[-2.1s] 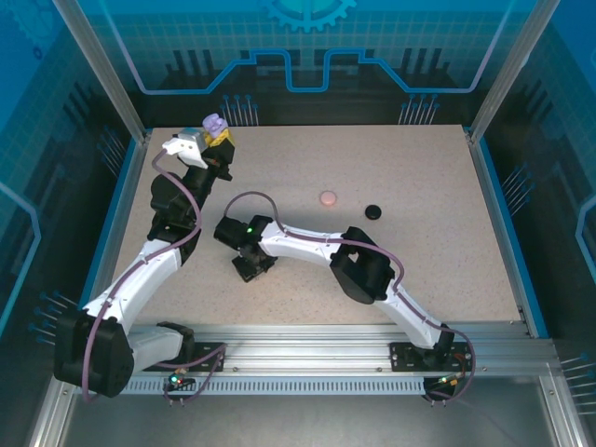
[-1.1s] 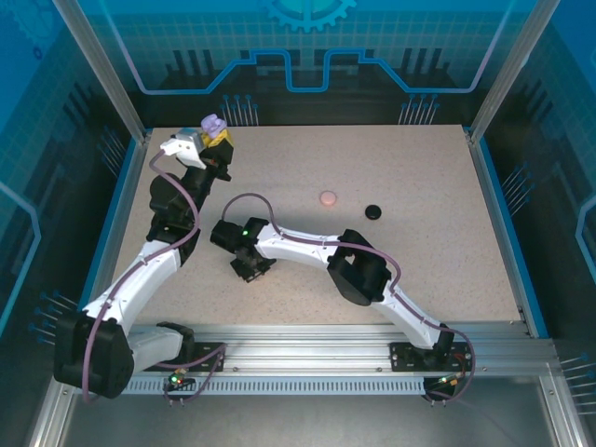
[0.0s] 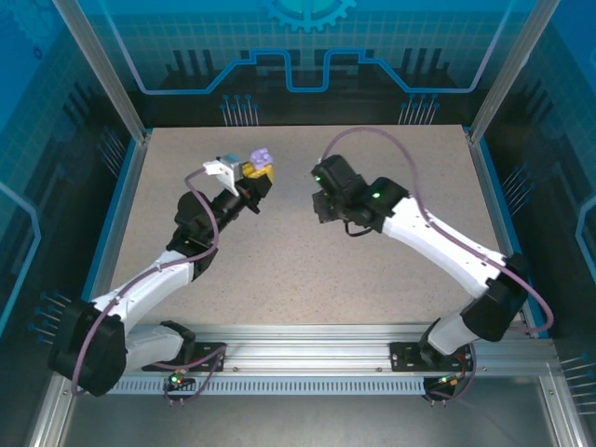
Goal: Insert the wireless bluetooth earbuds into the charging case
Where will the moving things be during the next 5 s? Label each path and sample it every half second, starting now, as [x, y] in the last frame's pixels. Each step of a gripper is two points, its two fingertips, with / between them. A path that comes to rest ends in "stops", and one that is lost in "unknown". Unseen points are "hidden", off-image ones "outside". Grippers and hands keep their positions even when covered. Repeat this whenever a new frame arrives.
purple charging case: [261, 158] [286, 181] [297, 190] [299, 191] [299, 188] stops
robot's left gripper: [264, 163]/[269, 166] [290, 186]/[294, 190] [303, 195]/[306, 200] [305, 193]/[308, 199] stops
robot's right gripper: [323, 203]/[328, 201] [321, 172]/[326, 170] [309, 170]/[313, 166] [300, 180]/[304, 175] [299, 186]/[302, 183] [302, 182]/[306, 179] [302, 183]/[306, 180] [302, 184]/[305, 181] [302, 185]/[305, 182] [302, 186]/[305, 184] [301, 190]/[303, 187]

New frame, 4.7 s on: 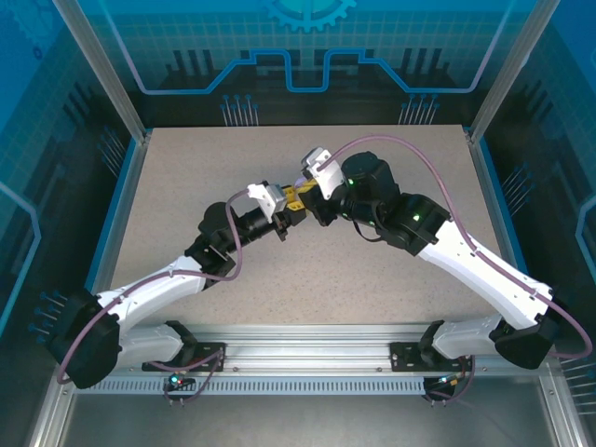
purple charging case: [304, 187] [303, 185] [301, 182] [296, 178] [292, 179] stops
purple earbud: [300, 190] [301, 188] [301, 185] [296, 182] [292, 183] stops
robot's left gripper: [307, 192]/[311, 198] [307, 191]/[311, 197] [307, 188]/[311, 194] [296, 181]/[301, 186] [291, 180]/[296, 185] stops
robot's right gripper: [301, 190]/[304, 187] [301, 189]/[303, 187] [308, 182]/[309, 181] [338, 188]/[340, 187] [341, 253]/[343, 253] [339, 264]/[344, 263] [334, 264]/[346, 262] [337, 263]/[347, 262] [339, 263]/[347, 263] stops

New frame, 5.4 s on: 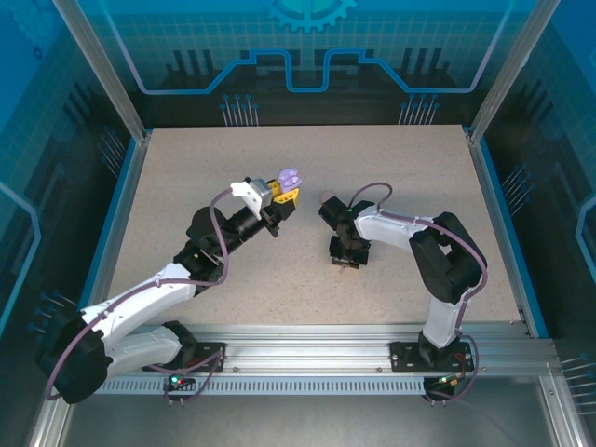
purple charging case: [290, 180] [290, 179] [291, 183] [296, 191] [304, 192] stops
purple earbud: [290, 183] [290, 183] [291, 186] [296, 194] [304, 196] [304, 196] [304, 197] [304, 197] hidden hidden hidden
robot's left gripper: [292, 184]/[297, 189] [292, 183]/[297, 188] [292, 185]/[297, 190] [298, 194]/[302, 200] [306, 196]/[310, 201] stops
robot's right gripper: [341, 264]/[348, 266] [342, 264]/[346, 265] [341, 221]/[345, 221] [337, 156]/[341, 155] [305, 175]/[309, 172] [304, 187]/[307, 183] [309, 182]/[312, 179] [305, 182]/[308, 179] [305, 184]/[308, 182] [304, 188]/[307, 185] [292, 188]/[308, 175]

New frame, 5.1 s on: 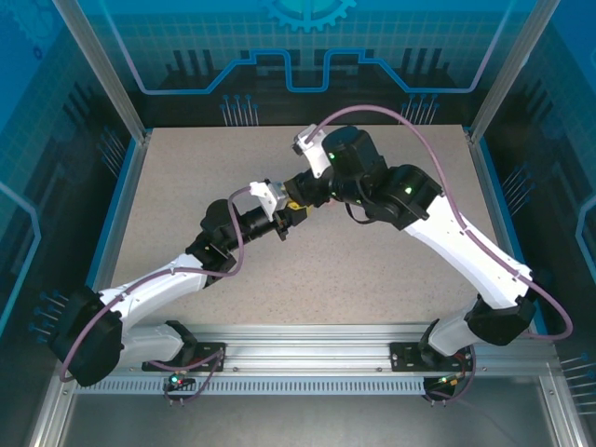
purple charging case: [305, 190] [306, 189] [309, 192] [311, 195] [310, 200] [304, 210] [292, 214] [299, 222] [303, 216] stops
robot's left gripper: [308, 193]/[312, 199] [308, 193]/[312, 198] [310, 192]/[313, 197] [313, 196]/[316, 201] [311, 195]/[315, 199] [304, 214]/[308, 215] [293, 221]/[297, 220] [291, 221]/[302, 215] [237, 202]/[262, 192] [189, 205]/[223, 202] [193, 214]/[224, 213]
robot's right gripper: [291, 182]/[310, 167] [321, 152]/[334, 150] [307, 162]/[312, 161] [318, 181]/[321, 180] [338, 188]/[349, 188] [361, 221]/[377, 224] [364, 225]/[380, 229] [366, 223]/[385, 228] [393, 204]/[427, 216] [403, 215]/[437, 218] [389, 214]/[420, 211]

